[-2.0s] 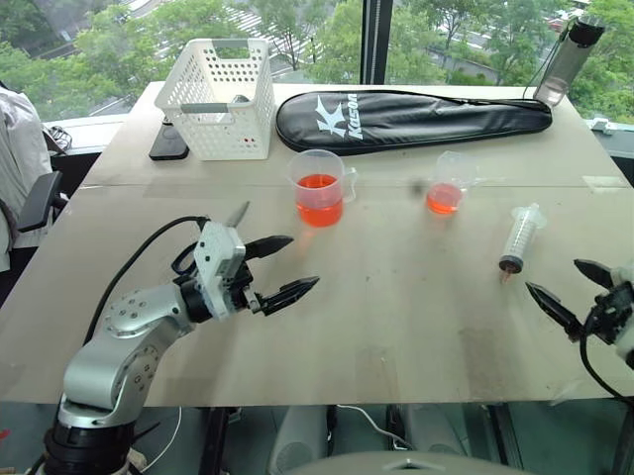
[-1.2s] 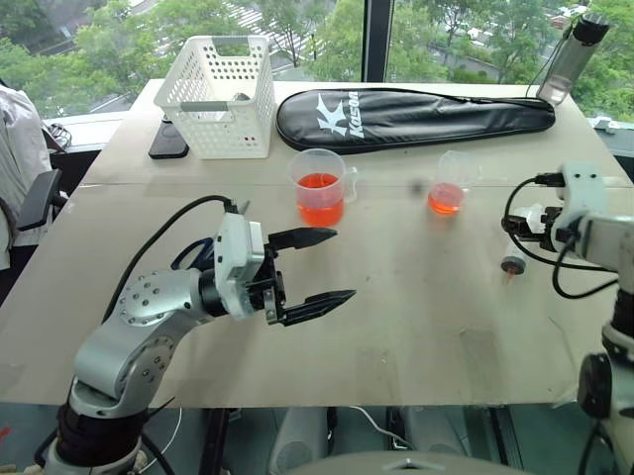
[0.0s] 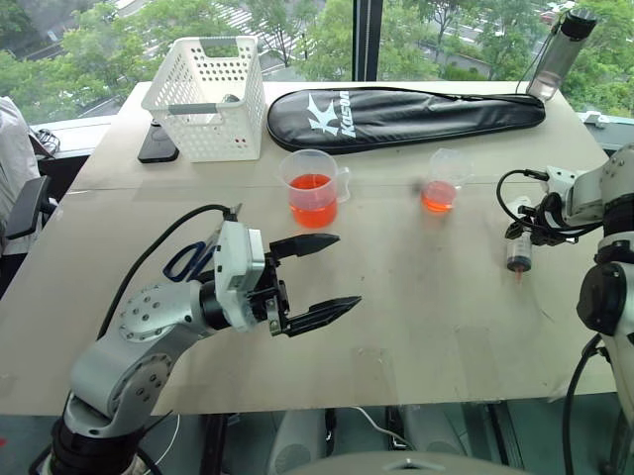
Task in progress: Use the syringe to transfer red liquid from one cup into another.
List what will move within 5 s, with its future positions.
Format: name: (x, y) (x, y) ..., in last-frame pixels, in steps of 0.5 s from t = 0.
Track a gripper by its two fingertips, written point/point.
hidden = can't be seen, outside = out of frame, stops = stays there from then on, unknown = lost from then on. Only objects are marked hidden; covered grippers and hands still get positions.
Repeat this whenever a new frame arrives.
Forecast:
clear plastic syringe: (519, 237) (539, 196) (384, 67) (282, 79) (291, 117) (294, 118) (289, 118) (289, 117) (283, 115) (272, 113) (273, 117)
left gripper: (340, 237)/(362, 298) (334, 235)/(358, 290) (297, 192)/(330, 226) (151, 87)/(202, 98) (192, 12)/(242, 43) (240, 41)/(278, 80) (242, 23)/(278, 68) (263, 47)/(276, 67) (268, 47)/(272, 63) (268, 41)/(267, 57) (271, 47)/(268, 62)
right gripper: (506, 236)/(521, 211) (519, 199)/(530, 194) (365, 79)/(396, 71) (266, 96)/(296, 82) (281, 136)/(305, 127) (284, 136)/(307, 128) (279, 137)/(302, 128) (280, 137)/(303, 128) (270, 143)/(299, 130) (253, 155)/(293, 133) (253, 147)/(291, 122)

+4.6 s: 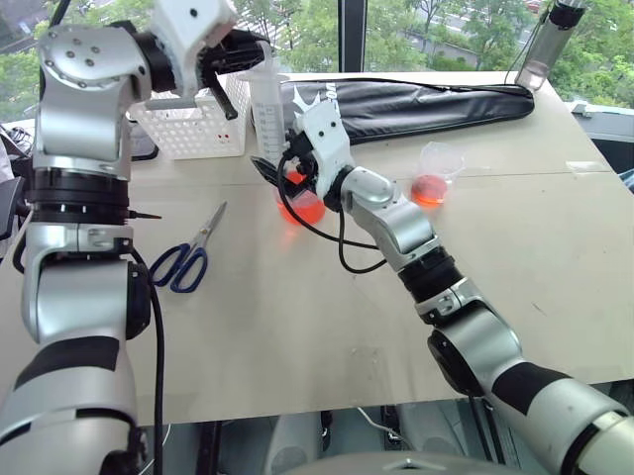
clear plastic syringe: (269, 113) (275, 118) (281, 121) (286, 130) (287, 129) (287, 126) (286, 127) (279, 105) (304, 80) (354, 63) (404, 45)
left gripper: (268, 40)/(266, 55) (272, 49)/(268, 64) (273, 55)/(270, 70) (277, 68)/(273, 84) (280, 67)/(275, 83) (281, 62)/(276, 78) (276, 57)/(278, 77) (246, 53)/(262, 73) (246, 46)/(263, 61) (274, 34)/(286, 44) (302, 21)/(309, 27)
right gripper: (250, 157)/(291, 134) (255, 144)/(292, 120) (265, 133)/(295, 112) (271, 140)/(296, 123) (272, 140)/(298, 124) (273, 141)/(299, 126) (273, 143)/(299, 129) (264, 122)/(293, 108) (291, 88)/(320, 78) (345, 55)/(371, 51) (399, 23)/(422, 23)

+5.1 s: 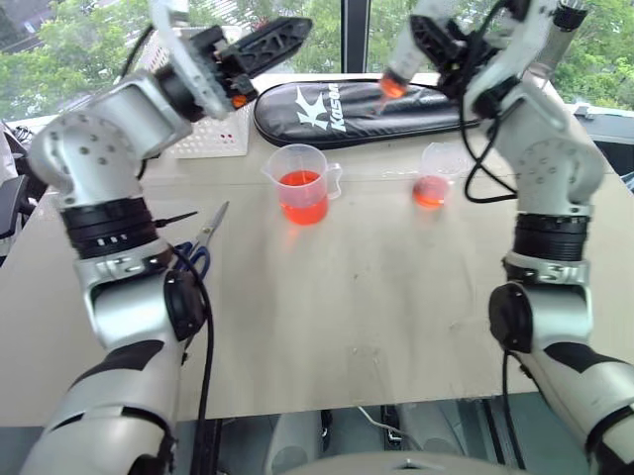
clear plastic syringe: (414, 42) (470, 82) (463, 100) (460, 105) (457, 104) (457, 103) (457, 104) (457, 106) (457, 108) (457, 116) (457, 125)
left gripper: (307, 19)/(313, 24) (390, 17)/(404, 27) (426, 21)/(455, 41) (467, 31)/(488, 48) (481, 32)/(490, 39) (479, 34)/(490, 40) (477, 46)/(491, 51) (477, 38)/(488, 44) (479, 40)/(489, 46) (477, 55)/(486, 61) (474, 71)/(483, 76)
right gripper: (410, 17)/(432, 18) (452, 90)/(474, 86) (447, 107)/(468, 102) (444, 112)/(465, 106) (441, 110)/(463, 105) (440, 110)/(463, 105) (441, 110)/(463, 105) (441, 110)/(463, 106) (440, 111)/(463, 107) (440, 118)/(463, 114) (441, 126)/(463, 121)

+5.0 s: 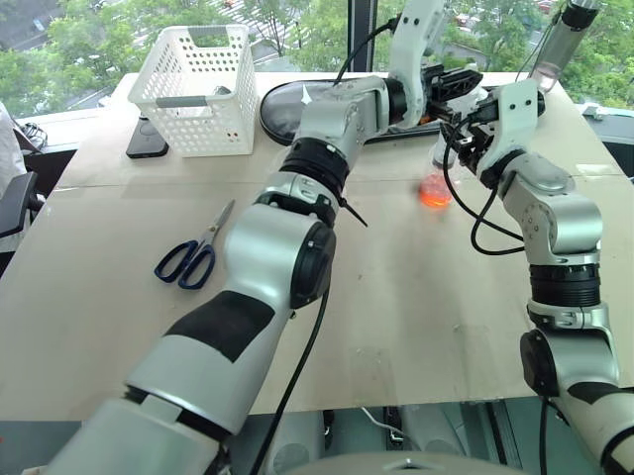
clear plastic syringe: (457, 125) (458, 128) (463, 122) (478, 98) (477, 95) (472, 92) (467, 100) (468, 106) (450, 84) (405, 79) (342, 124)
left gripper: (474, 71)/(483, 76) (475, 75)/(484, 81) (474, 81)/(485, 88) (463, 99)/(481, 111) (461, 87)/(481, 101) (457, 74)/(483, 89) (460, 78)/(489, 92) (465, 83)/(489, 93) (449, 59)/(466, 65) (403, 49)/(414, 53) (332, 87)/(342, 93)
right gripper: (441, 126)/(463, 121) (441, 128)/(464, 123) (448, 124)/(470, 119) (466, 112)/(489, 104) (464, 110)/(488, 101) (459, 108)/(483, 99) (451, 115)/(480, 104) (449, 117)/(492, 96) (460, 138)/(510, 107) (469, 184)/(516, 146) (466, 247)/(499, 200)

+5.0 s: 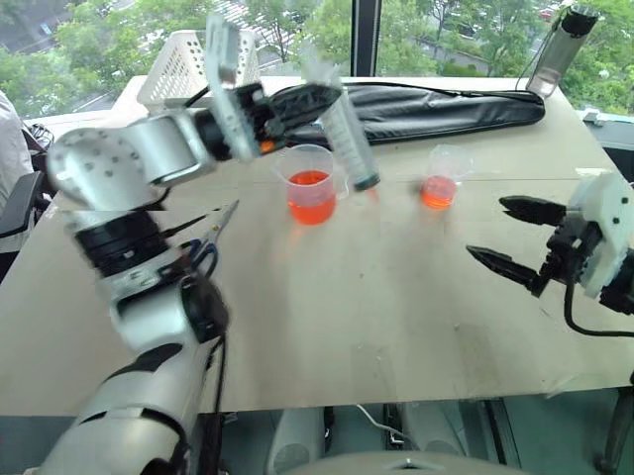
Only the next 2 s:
clear plastic syringe: (342, 124) (273, 221) (261, 253) (267, 253) (272, 254)
left gripper: (332, 87)/(342, 93) (269, 188)/(279, 194) (267, 223)/(277, 229) (273, 222)/(283, 229) (246, 236)/(271, 253)
right gripper: (466, 247)/(499, 200) (461, 297)/(482, 239) (454, 321)/(471, 256) (453, 324)/(471, 260) (495, 321)/(522, 269)

